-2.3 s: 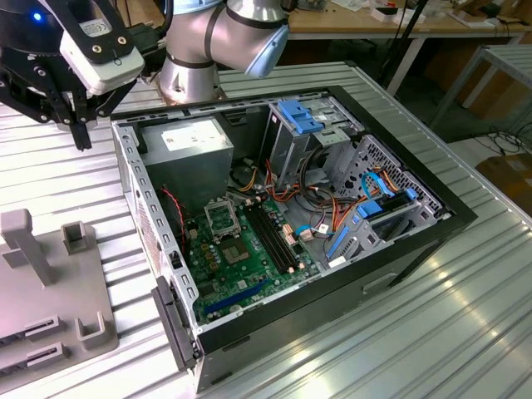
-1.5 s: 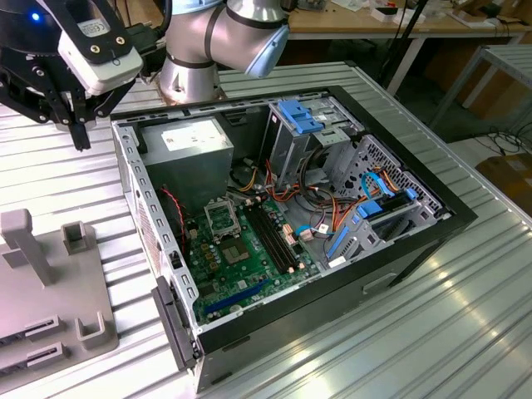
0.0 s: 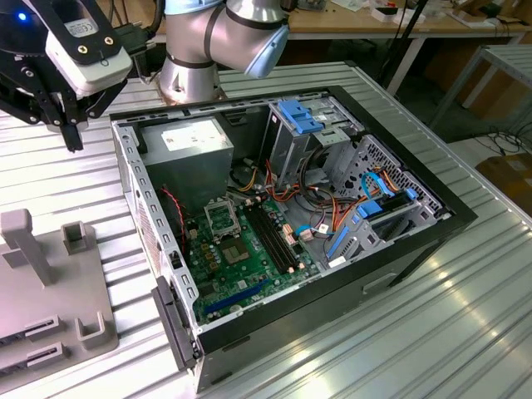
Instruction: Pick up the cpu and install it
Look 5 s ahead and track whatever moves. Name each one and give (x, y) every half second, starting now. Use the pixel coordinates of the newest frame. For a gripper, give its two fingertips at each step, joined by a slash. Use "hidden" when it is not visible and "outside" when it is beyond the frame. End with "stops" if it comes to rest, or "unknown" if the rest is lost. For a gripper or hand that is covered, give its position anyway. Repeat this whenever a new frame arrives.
gripper: (75, 145)/(75, 145) (72, 146)/(72, 146) (69, 146)/(68, 146) (65, 147)/(65, 147) (61, 147)/(61, 147) (58, 148)/(57, 148) (53, 149)/(53, 149) (50, 149)/(49, 149) (41, 151)/(40, 151) (32, 152)/(31, 152) (28, 153)/(27, 153)

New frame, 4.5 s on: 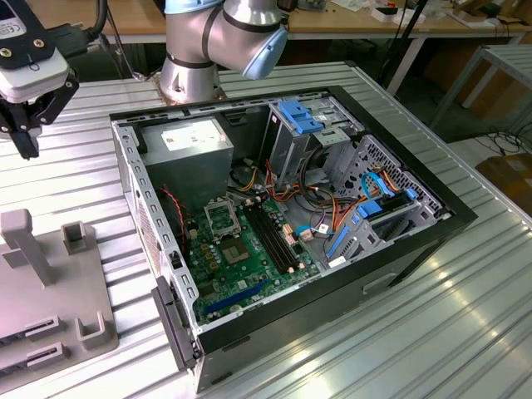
gripper: (32, 152)/(31, 152) (28, 153)/(27, 153) (15, 156)/(14, 156) (7, 157)/(6, 157) (4, 158)/(3, 158) (3, 158)/(2, 158) outside outside outside outside outside

